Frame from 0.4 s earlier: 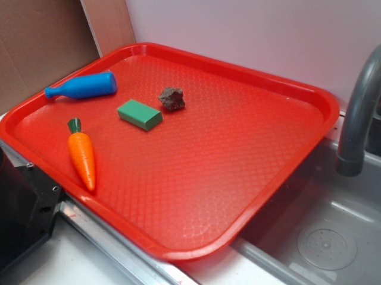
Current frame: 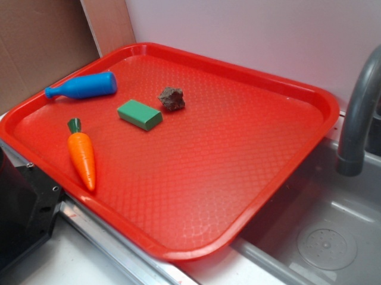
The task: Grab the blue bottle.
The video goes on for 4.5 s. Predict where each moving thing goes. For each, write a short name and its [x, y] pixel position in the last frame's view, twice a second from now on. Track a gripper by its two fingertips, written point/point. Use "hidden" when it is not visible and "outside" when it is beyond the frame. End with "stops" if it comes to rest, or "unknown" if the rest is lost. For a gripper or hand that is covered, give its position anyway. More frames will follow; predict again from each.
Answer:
blue bottle: [86, 86] [86, 86] [86, 86] [86, 86] [86, 86] [86, 87] [85, 88] [84, 88] [64, 77] [43, 19]
robot's right gripper: outside [31, 39]/[58, 61] [49, 67]/[58, 90] [73, 73]/[77, 93] [94, 75]/[98, 97] [101, 84]/[107, 106] [110, 89]/[115, 111] [112, 91]/[117, 110] [94, 81]/[101, 102] [80, 7]/[100, 25]

